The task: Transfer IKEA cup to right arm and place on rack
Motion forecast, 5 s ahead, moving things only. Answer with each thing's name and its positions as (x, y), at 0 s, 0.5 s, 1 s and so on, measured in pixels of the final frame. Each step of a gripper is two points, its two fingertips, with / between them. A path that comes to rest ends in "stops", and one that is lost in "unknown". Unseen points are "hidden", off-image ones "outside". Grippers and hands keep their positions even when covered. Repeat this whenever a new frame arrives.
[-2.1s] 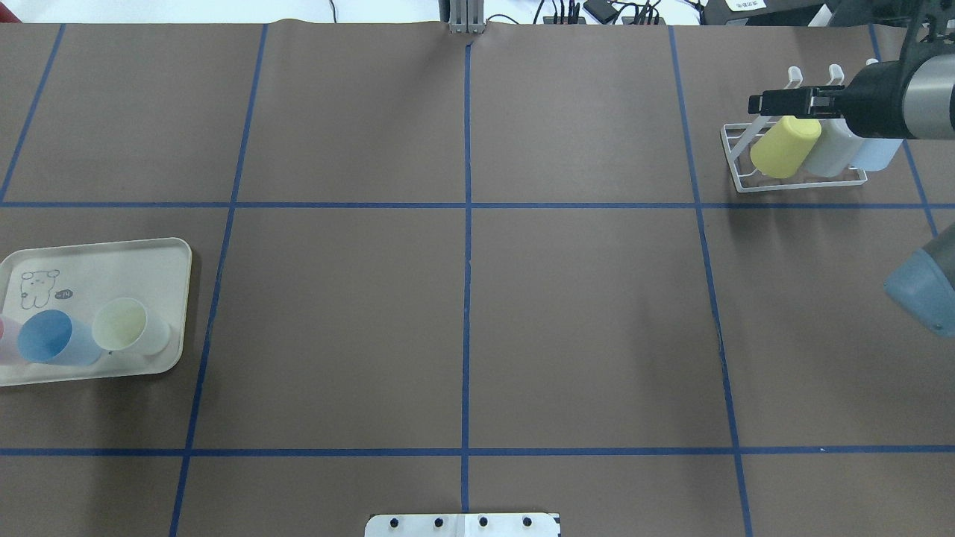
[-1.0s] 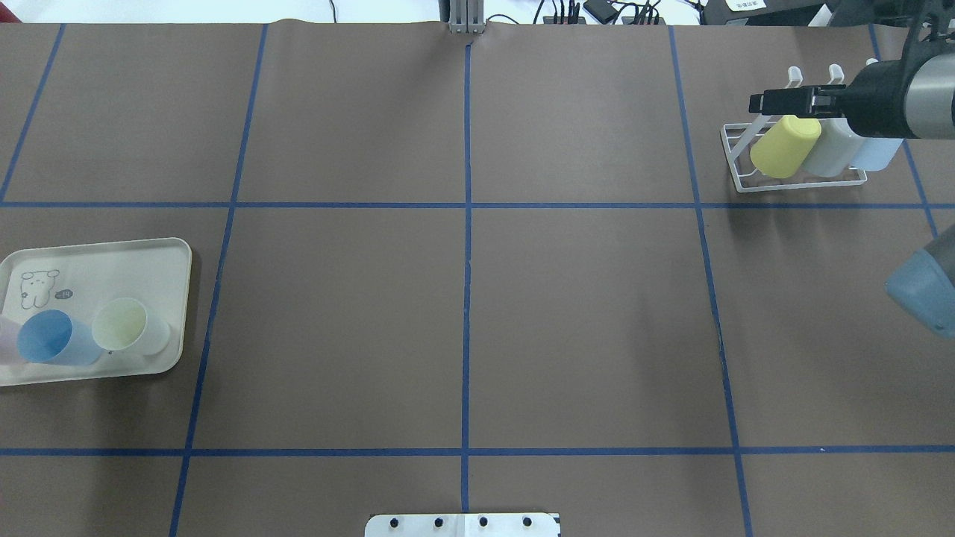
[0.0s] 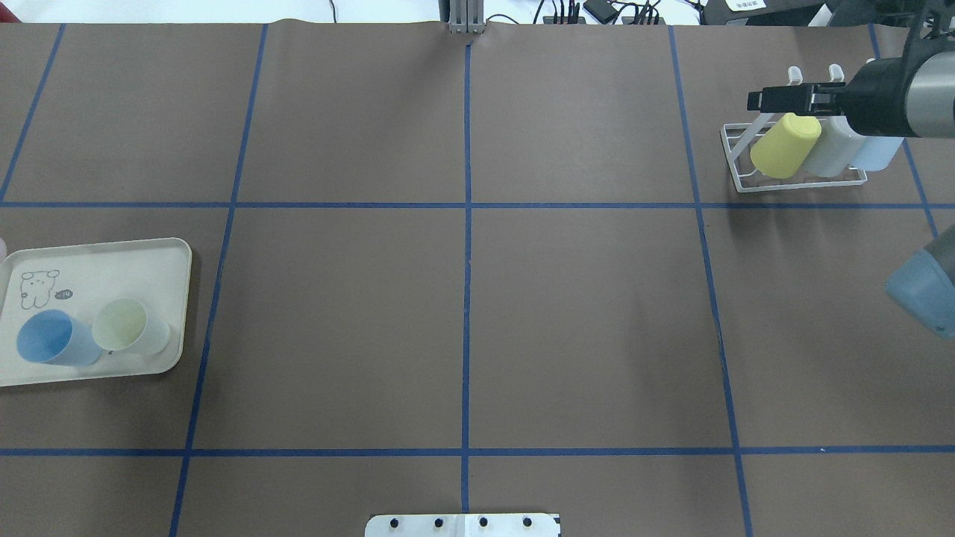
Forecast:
pink cup: (2, 251) (33, 143) (133, 73) (284, 55) (365, 44) (398, 43) (432, 51) (457, 57) (470, 60) (480, 62) (498, 63)
robot's left gripper: outside outside (114, 89)/(115, 87) (308, 94)/(308, 91) (362, 76)/(361, 74) (397, 80)/(397, 78) (439, 89)/(438, 87) (449, 93)/(449, 91) (465, 105)/(464, 103) (471, 106)/(470, 103) (495, 101)/(494, 99)
robot's right gripper: (750, 103)/(803, 103) (741, 87)/(793, 95) (716, 56)/(762, 81) (650, 32)/(688, 72) (573, 4)/(601, 62) (557, 5)/(571, 67) (516, 14)/(530, 77) (510, 6)/(515, 75) (506, 14)/(509, 82) stops

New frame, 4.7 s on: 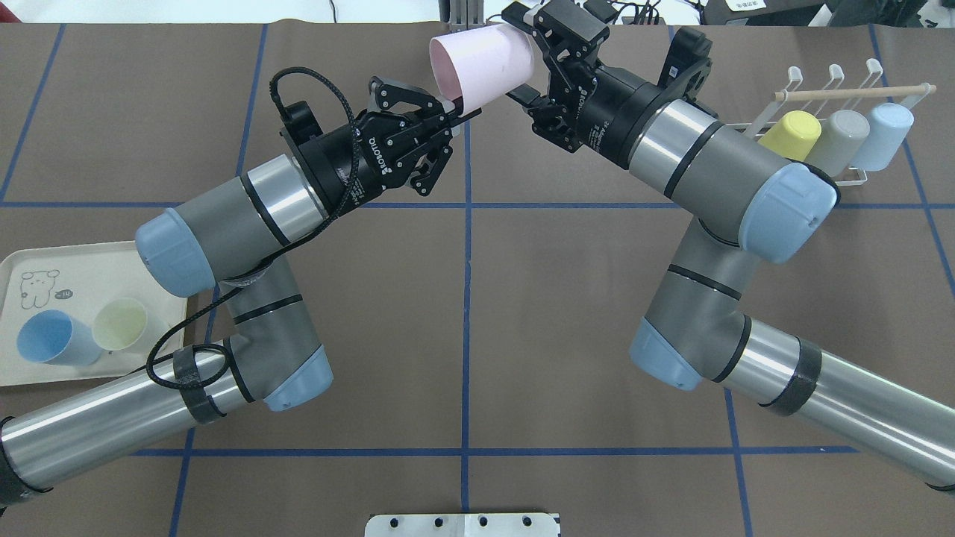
pink cup: (483, 63) (503, 63) (505, 66) (510, 63) (537, 42) (605, 11) (746, 7) (831, 12) (867, 22) (889, 35) (896, 38)
robot's left gripper: (478, 103)/(477, 100) (499, 101)/(499, 98) (502, 102)/(501, 100) (501, 117)/(495, 91) (491, 139)/(474, 71) (453, 144)/(446, 86) (379, 162)/(391, 125) (293, 175)/(313, 150) (271, 180)/(291, 156) stops
robot's right gripper: (508, 13)/(509, 82) (508, 13)/(509, 82) (507, 15)/(508, 80) (505, 19)/(505, 69) outside/(536, 37) outside outside outside outside (865, 14)/(908, 9) (870, 23)/(912, 18)

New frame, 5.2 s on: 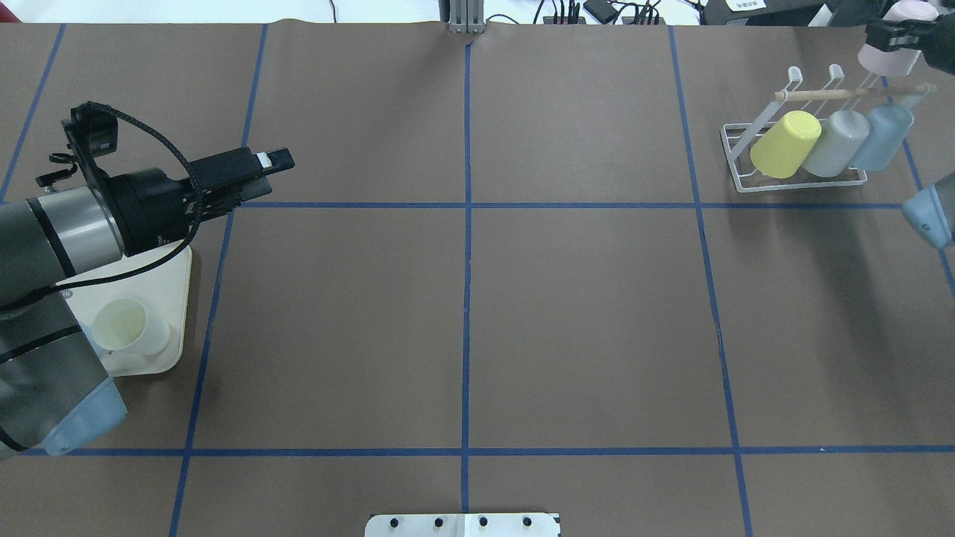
pink cup: (898, 39) (894, 45) (869, 69) (853, 82) stops
robot's left gripper: (270, 182)/(291, 159) (271, 183)/(291, 159) (270, 183)/(291, 159) (241, 182)/(262, 162) (87, 193)/(115, 191) outside/(22, 265) outside/(12, 321) outside/(42, 365) outside/(32, 359) outside/(44, 327) (3, 295)/(47, 322)
robot's right gripper: (870, 26)/(912, 21) (868, 30)/(917, 25) (861, 29)/(918, 23) (865, 5)/(920, 0) outside outside/(887, 2) outside/(834, 33) (778, 5)/(815, 43) (777, 6)/(814, 44) (773, 11)/(811, 47) (768, 14)/(807, 50)

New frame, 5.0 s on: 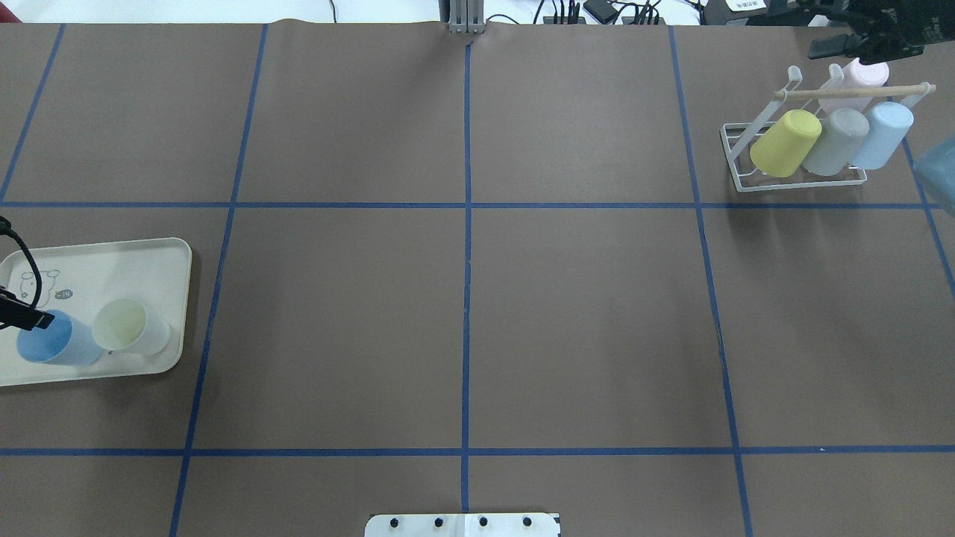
blue cup: (58, 339) (58, 339) (58, 339) (58, 339) (38, 312) (16, 227) (33, 117) (142, 60) (256, 45) (333, 25) (388, 12)
robot's left gripper: (3, 295)/(48, 322) (4, 300)/(48, 327) (21, 312)/(48, 328) (30, 319)/(50, 331) (26, 311)/(27, 311) outside outside (120, 74)/(121, 74) (249, 72)/(250, 71) (326, 46)/(326, 45) (395, 48)/(394, 46)
robot's right gripper: (769, 14)/(807, 50) (768, 15)/(806, 51) (768, 15)/(806, 51) (768, 15)/(806, 51) (768, 15)/(806, 51) (763, 18)/(801, 53) (741, 30)/(780, 64) (690, 11)/(729, 52) (588, 16)/(615, 71) outside/(573, 62) outside/(544, 64)

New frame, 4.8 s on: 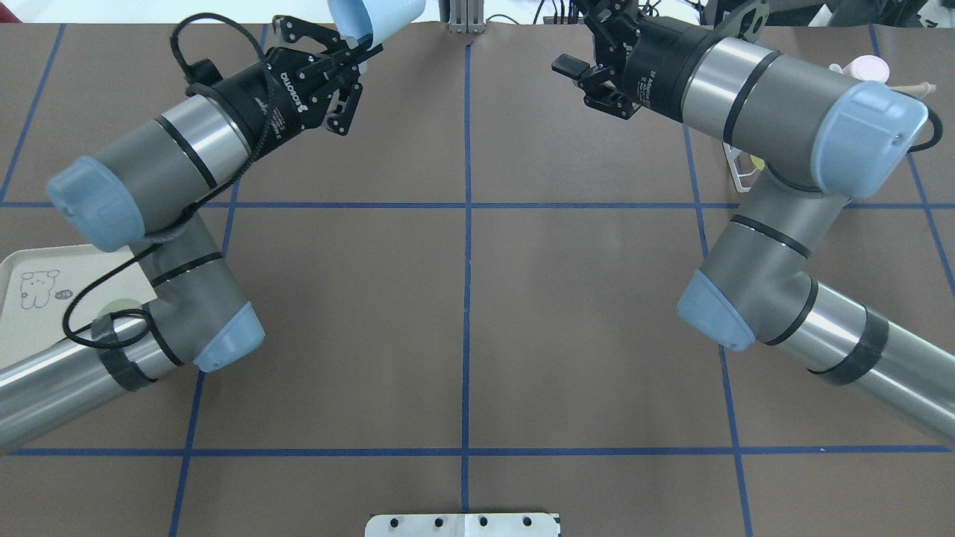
blue cup: (376, 12) (411, 13) (445, 21) (464, 34) (492, 54) (506, 70) (515, 78) (516, 83) (515, 80) (539, 60) (584, 27)
robot's left gripper: (377, 43)/(376, 41) (421, 44)/(420, 42) (449, 57)/(448, 56) (467, 76)/(466, 74) (494, 93)/(493, 92) (507, 110)/(506, 108) (518, 116)/(517, 115) (521, 120)/(520, 118) (524, 144)/(512, 112) (521, 166)/(496, 100) (517, 159)/(502, 97)
robot's right gripper: outside/(556, 60) (525, 9)/(527, 80) (522, 18)/(522, 87) (522, 19)/(523, 87) (522, 20)/(524, 88) (522, 20)/(524, 88) (522, 21)/(524, 88) (520, 23)/(522, 86) (518, 25)/(520, 74) outside/(538, 50) outside/(599, 6)

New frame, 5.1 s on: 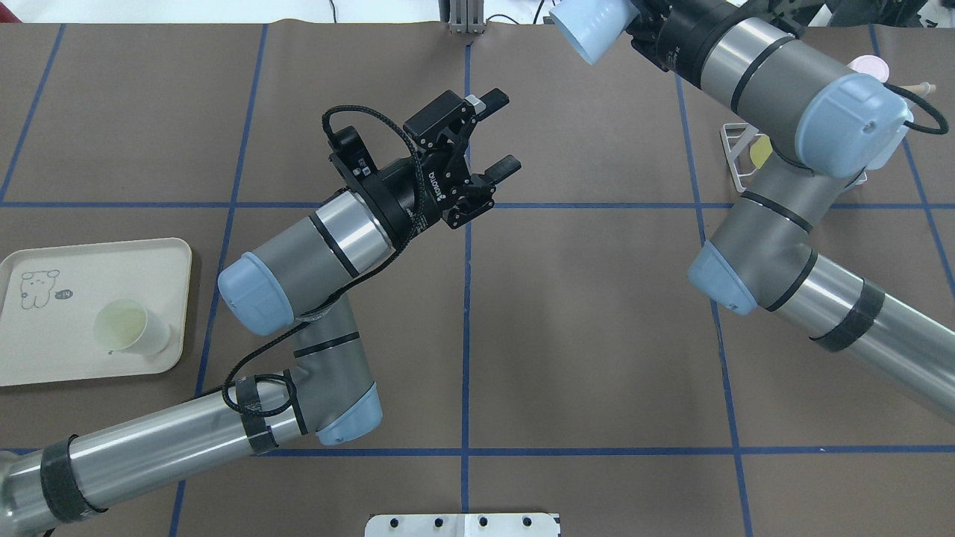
blue cup: (592, 21) (674, 25) (756, 30) (838, 34) (852, 34) (854, 35) (844, 37) (842, 37) (838, 42) (834, 48) (833, 54)
robot's left gripper: (514, 157)/(505, 98) (473, 152)/(490, 105) (358, 159)/(396, 129) (240, 161)/(282, 144) (225, 163)/(268, 148) stops
robot's right gripper: outside/(611, 3) outside outside outside outside (830, 1)/outside (822, 5)/(864, 3) (819, 7)/(861, 5) (814, 14)/(856, 12) (808, 22)/(849, 20) (807, 31)/(847, 28)

